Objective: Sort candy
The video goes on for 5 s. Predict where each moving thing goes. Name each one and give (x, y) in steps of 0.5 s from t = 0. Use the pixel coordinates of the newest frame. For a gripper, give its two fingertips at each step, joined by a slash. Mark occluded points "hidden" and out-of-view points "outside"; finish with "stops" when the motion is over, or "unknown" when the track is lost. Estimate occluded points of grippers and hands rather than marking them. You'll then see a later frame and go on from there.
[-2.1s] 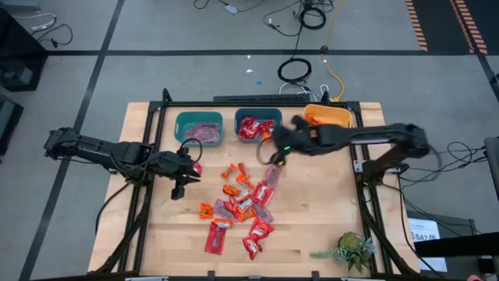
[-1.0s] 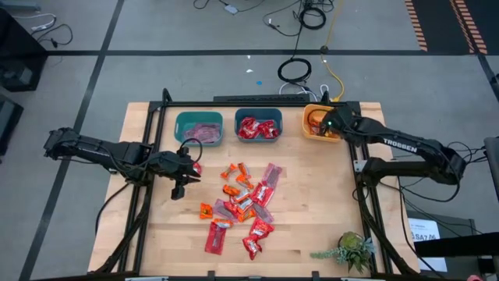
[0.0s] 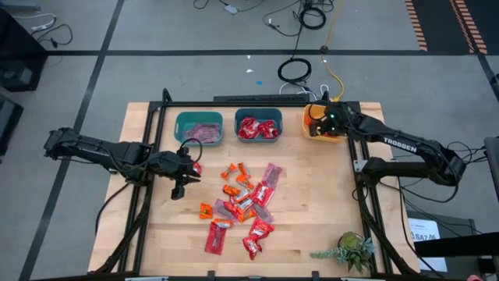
pink candy packet: (225, 210) (225, 210) (225, 210) (225, 210) (225, 210) (225, 210) (226, 212) (227, 215) (223, 198) (217, 177) (208, 133)
robot's left gripper: (200, 177)/(200, 181) (203, 176)/(203, 181) (205, 175)/(204, 179) (204, 173)/(204, 180) (205, 166)/(205, 178) (210, 180)/(209, 192) (223, 198)/(222, 210) (227, 209)/(226, 217) (230, 212)/(230, 214) (216, 183)/(217, 185) (196, 141)/(197, 141)
robot's right gripper: (313, 126)/(321, 125) (304, 131)/(312, 130) (303, 140)/(311, 139) (300, 147)/(308, 145) (308, 157)/(316, 154) (307, 163)/(315, 160) (307, 169)/(314, 164) (307, 170)/(314, 164) (307, 170)/(314, 164) (305, 169)/(311, 163) (301, 168)/(307, 162)

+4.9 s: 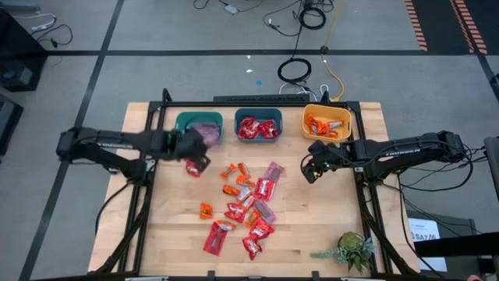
robot's left gripper: (198, 147)/(199, 148) (196, 119)/(199, 121) (193, 116)/(197, 120) (193, 118)/(197, 122) (191, 118)/(199, 124) (203, 139)/(211, 145) (198, 187)/(207, 192) (198, 230)/(208, 235) (203, 237)/(213, 240) (208, 237)/(216, 241) (205, 236)/(205, 236)

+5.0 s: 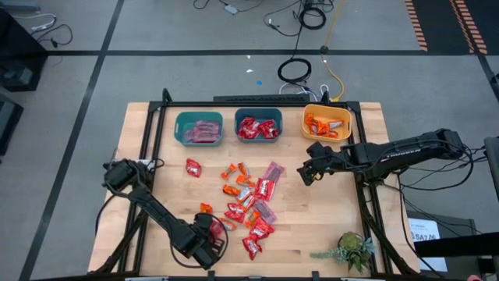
long red candy packet: (214, 233) (200, 216) (190, 158) (193, 141) (195, 129) stops
robot's left gripper: (205, 236)/(205, 236) (193, 216)/(193, 216) (181, 159)/(181, 159) (184, 121)/(184, 121) (191, 128)/(191, 128) (186, 125)/(189, 126) (192, 127)/(196, 128) (202, 126)/(205, 128) (201, 124)/(204, 126) (197, 126)/(203, 129) (192, 149)/(199, 152)
robot's right gripper: (297, 170)/(303, 164) (297, 170)/(303, 164) (296, 165)/(303, 160) (295, 157)/(302, 152) stops

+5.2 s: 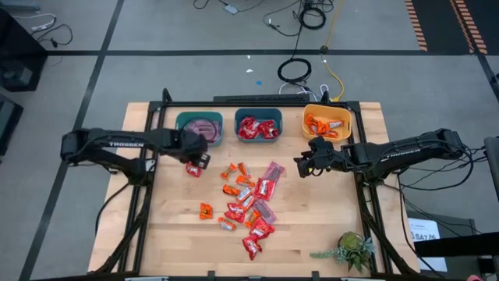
red Skittles packet: (193, 168) (193, 168) hidden (218, 138) (243, 122) (248, 125) stops
robot's left gripper: (191, 157)/(198, 160) (189, 166)/(196, 168) (193, 172)/(194, 172) (213, 152)/(214, 152) (243, 120)/(243, 120) (251, 121)/(253, 124) (245, 119)/(248, 122) (246, 117)/(249, 120) (239, 123)/(242, 129) (235, 150)/(236, 156) (209, 174)/(211, 181)
robot's right gripper: (294, 159)/(301, 154) (294, 160)/(301, 155) (294, 160)/(300, 155) (293, 159)/(300, 155) (293, 159)/(299, 155) (293, 158)/(300, 155) (293, 158)/(300, 155) (293, 159)/(300, 155) (293, 160)/(299, 154) (286, 161)/(291, 152) (270, 175)/(272, 165)

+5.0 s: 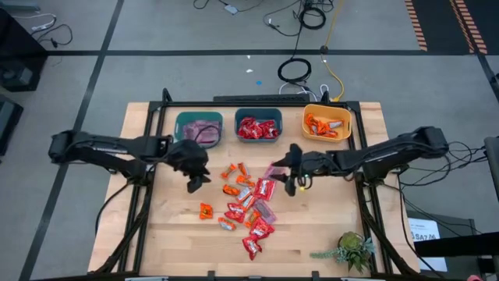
orange wrapped candy: (228, 171) (228, 171) hidden hidden hidden hidden hidden (316, 115) (320, 117) (324, 120) hidden
robot's left gripper: (209, 174)/(211, 181) (203, 178)/(204, 185) (201, 183)/(201, 190) (201, 182)/(201, 190) (202, 180)/(201, 188) (203, 180)/(203, 188) (204, 180)/(204, 188) stops
robot's right gripper: (270, 175)/(272, 165) (245, 184)/(247, 174) (223, 175)/(225, 165) (227, 175)/(228, 168) (228, 164)/(228, 163) (244, 147)/(244, 147) (294, 119)/(294, 119) (322, 111)/(322, 111) (327, 114)/(333, 112) (325, 111)/(333, 109) (327, 109)/(336, 107)

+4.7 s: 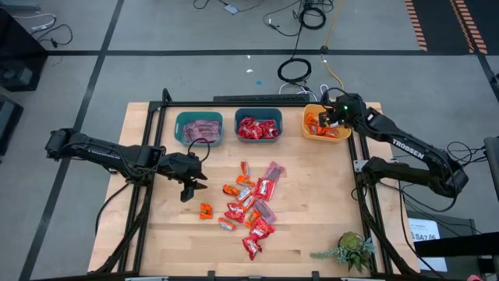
orange wrapped candy: (245, 169) (245, 169) (245, 169) (245, 169) (245, 169) hidden hidden hidden (253, 149) (300, 121) (314, 119)
robot's right gripper: (327, 110)/(334, 108) (326, 107)/(337, 105) (311, 116)/(321, 112) (288, 141)/(293, 133) (265, 158)/(269, 149) (251, 164)/(257, 155) (240, 166)/(246, 158) (245, 169)/(248, 165) (253, 152)/(254, 151) (305, 114)/(306, 113) (330, 112)/(335, 112)

